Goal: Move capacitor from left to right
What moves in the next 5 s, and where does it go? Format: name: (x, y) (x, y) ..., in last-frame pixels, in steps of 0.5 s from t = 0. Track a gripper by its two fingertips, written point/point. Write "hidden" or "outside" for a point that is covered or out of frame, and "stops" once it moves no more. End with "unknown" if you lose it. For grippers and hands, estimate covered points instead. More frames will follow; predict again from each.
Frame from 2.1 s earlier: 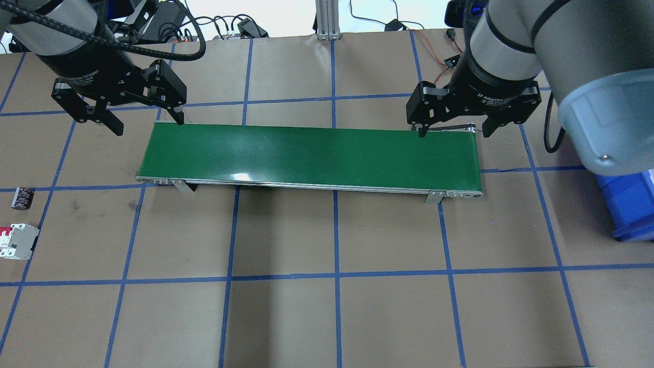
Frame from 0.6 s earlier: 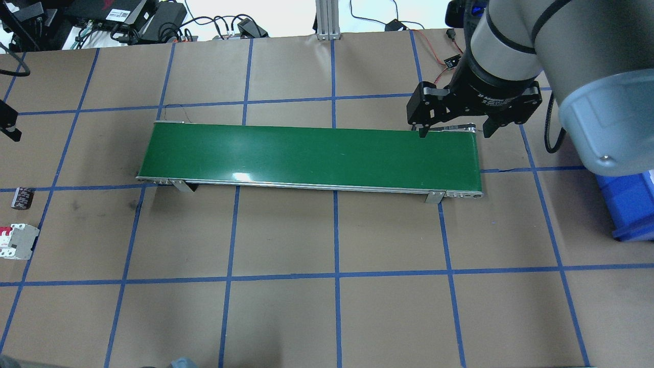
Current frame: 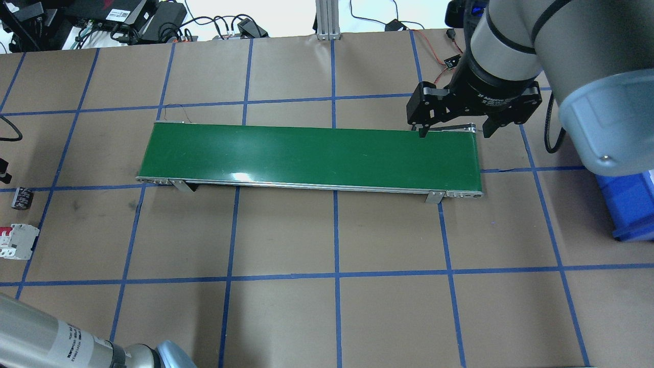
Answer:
small black cylindrical capacitor: (22, 198) (22, 198) (22, 198) (22, 199) (22, 200) (20, 200) (20, 183) (88, 142) (152, 130) (175, 133) (179, 137)
robot's left gripper: outside/(1, 178) outside/(17, 189) outside/(29, 189) (7, 191)/(32, 189) (12, 195)/(28, 194) (11, 199)/(23, 198) (7, 178)/(20, 177) (82, 137)/(95, 136) (149, 127)/(163, 127) (171, 131)/(183, 131) (174, 134)/(186, 135)

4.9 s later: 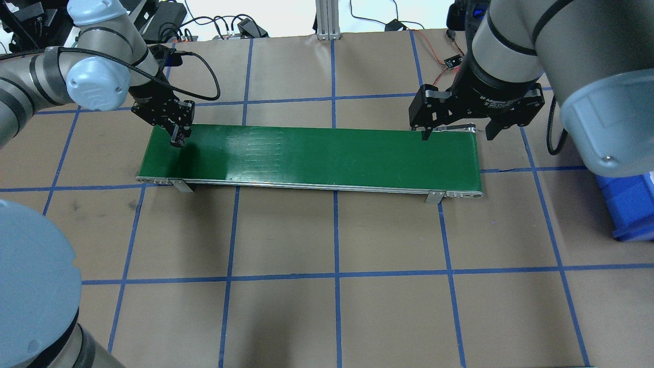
small black cylindrical capacitor: (178, 136) (185, 140) (202, 142) (220, 143) (236, 144) (253, 145) (269, 145) (287, 146) (300, 146) (321, 147) (340, 147)
robot's left gripper: (173, 133)/(186, 133) (179, 138)/(193, 138) (179, 125)/(212, 121) (158, 123)/(201, 118) (144, 121)/(195, 118) (121, 117)/(177, 117) (135, 116)/(189, 114) stops
robot's right gripper: (426, 134)/(485, 135) (425, 137)/(483, 136) (418, 144)/(472, 142) (418, 145)/(463, 144) (414, 143)/(454, 139) (411, 143)/(448, 144) (410, 151)/(445, 152) (413, 156)/(448, 156) (413, 156)/(448, 156) (414, 152)/(449, 152) (414, 148)/(450, 150)

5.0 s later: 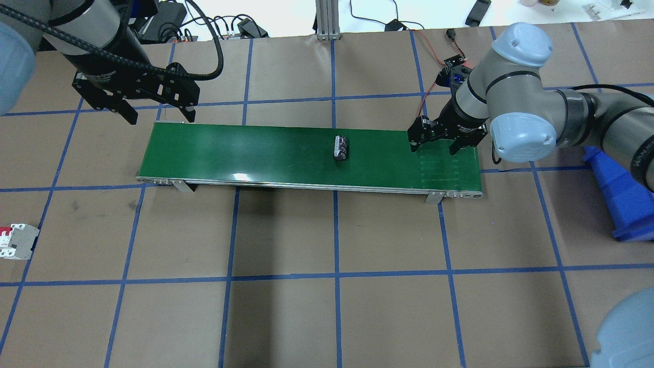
small black cylindrical capacitor: (340, 147) (354, 148) (372, 149) (391, 150) (409, 151) (429, 152) (451, 148) (533, 125) (619, 116) hidden (652, 169)
robot's right gripper: (414, 147)/(450, 150) (405, 146)/(441, 152) (396, 140)/(433, 148) (394, 142)/(430, 150) (395, 144)/(431, 152) (410, 156)/(443, 160) (444, 148)/(457, 148) (516, 126)/(531, 125) (618, 116)/(634, 111) outside outside

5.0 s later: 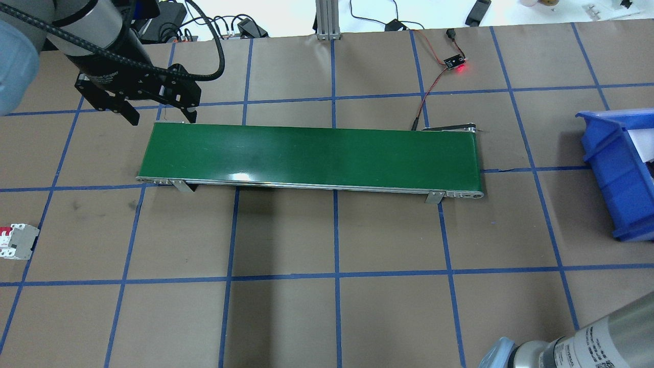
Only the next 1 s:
robot's right gripper: outside (653, 147)/outside (589, 121)/(634, 110)

